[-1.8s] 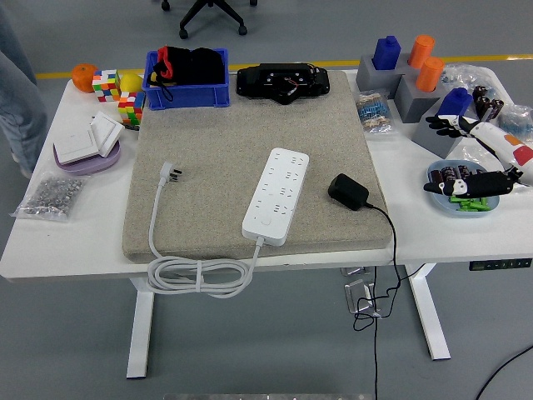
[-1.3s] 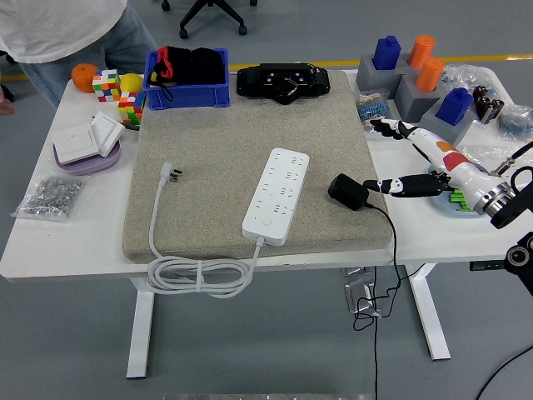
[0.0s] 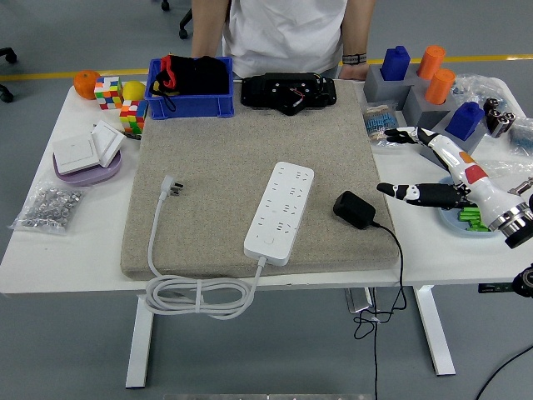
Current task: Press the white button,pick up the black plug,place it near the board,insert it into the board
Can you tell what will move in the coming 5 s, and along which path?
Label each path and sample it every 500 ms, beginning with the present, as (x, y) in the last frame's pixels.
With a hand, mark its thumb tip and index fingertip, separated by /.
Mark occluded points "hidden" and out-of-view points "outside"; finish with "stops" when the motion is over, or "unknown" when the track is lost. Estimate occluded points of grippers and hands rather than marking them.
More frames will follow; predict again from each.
black plug adapter: (354, 210) (357, 225) stops
white power strip: (279, 213) (280, 227) (280, 229) (288, 230) (298, 230) stops
robot hand: (377, 187)/(385, 132) (371, 201)/(373, 144) (340, 220)/(330, 177) (315, 248)/(298, 221) (307, 272)/(289, 251) (309, 276)/(290, 256) (304, 279)/(284, 260) (305, 268)/(283, 258) (309, 252)/(286, 257) (310, 253)/(287, 259) (309, 249)/(283, 252)
human hand on the left: outside outside (236, 182)/(216, 230) (253, 202)/(240, 250) (269, 226)/(264, 271) (189, 195)/(171, 220) (133, 157)/(116, 171) (129, 143)/(118, 156) (136, 144)/(128, 157) (126, 138)/(119, 147) (108, 120)/(100, 127)
human hand on the right: (341, 79)/(365, 79) (344, 87)/(369, 87) (319, 89)/(347, 106) (296, 132)/(333, 152) (285, 188)/(334, 197) stops

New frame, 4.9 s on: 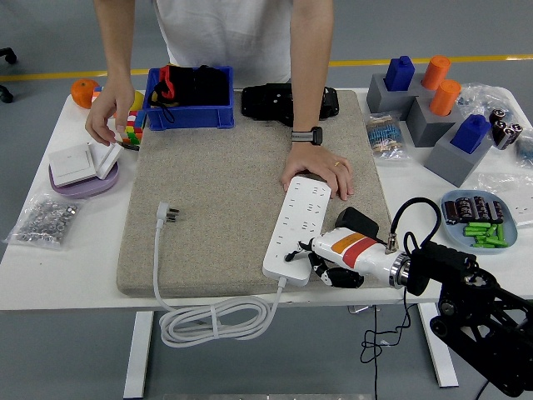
black plug adapter: (357, 226) hidden (357, 226) (357, 226) (357, 226) (357, 226) (357, 226) (357, 226) (358, 224) (357, 219) (349, 209)
robot hand: (310, 255)/(286, 260) (305, 227)/(274, 222) (316, 244)/(307, 200) (333, 233)/(334, 180) (339, 237)/(342, 184) (344, 245)/(344, 199) (349, 242)/(350, 200) (352, 243)/(351, 202) (353, 240)/(351, 206) (355, 234)/(352, 202) (347, 225)/(345, 192)
human hand on the left: (121, 132)/(114, 142) (57, 72)/(43, 68) (146, 86)/(117, 88) (141, 92)/(121, 92) stops

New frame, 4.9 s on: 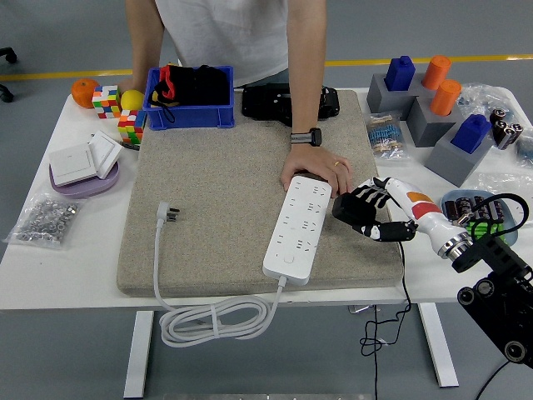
black plug adapter: (354, 211) (328, 202) (322, 201) (320, 202) (327, 205) (327, 206) (323, 203) (327, 206) stops
robot hand: (352, 227)/(350, 194) (326, 220)/(325, 185) (321, 217)/(318, 183) (320, 217)/(316, 184) (327, 220)/(323, 188) (327, 222)/(323, 189) (324, 219)/(320, 186) (327, 222)/(323, 189) stops

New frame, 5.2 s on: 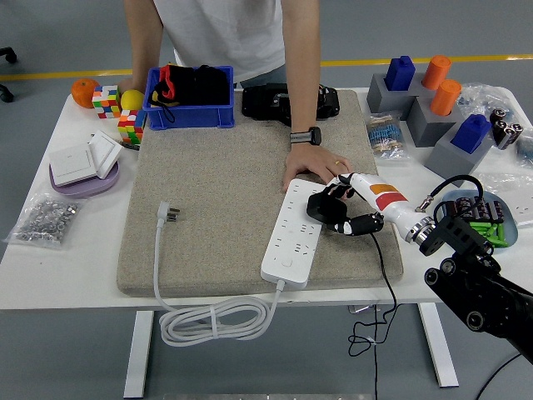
robot hand: (326, 226)/(322, 192) (329, 226)/(322, 193) (327, 228)/(321, 193) (325, 229)/(319, 192) (323, 228)/(318, 188) (318, 228)/(315, 183) (315, 229)/(316, 179) (329, 237)/(331, 192) (327, 244)/(330, 200) (313, 244)/(315, 197) (309, 243)/(311, 195)

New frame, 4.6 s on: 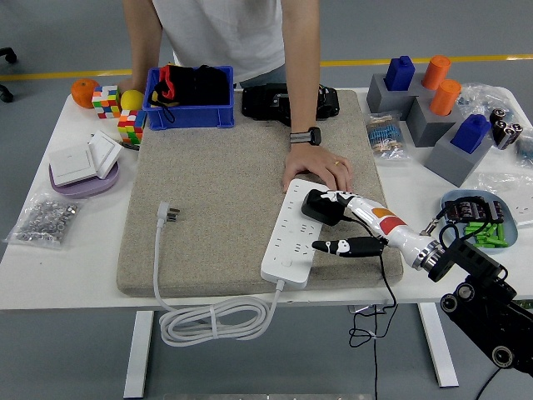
robot hand: (312, 244)/(314, 197) (309, 243)/(310, 195) (309, 242)/(310, 195) (308, 243)/(309, 195) (306, 239)/(306, 192) (310, 225)/(309, 178) (348, 208)/(352, 160) (402, 198)/(414, 154) (436, 199)/(452, 161) (449, 198)/(467, 164) (456, 194)/(475, 162)
human hand on the left: (140, 93)/(122, 93) (140, 93)/(122, 93) (140, 93)/(122, 93) (140, 93)/(122, 93) (140, 92)/(121, 92) (127, 57)/(112, 61) (85, 28)/(77, 35) outside outside outside outside
human hand on the right: (284, 191)/(335, 194) (284, 191)/(334, 194) (284, 191)/(334, 194) (284, 191)/(334, 194) (284, 190)/(335, 192) (277, 128)/(319, 130) outside outside outside outside outside

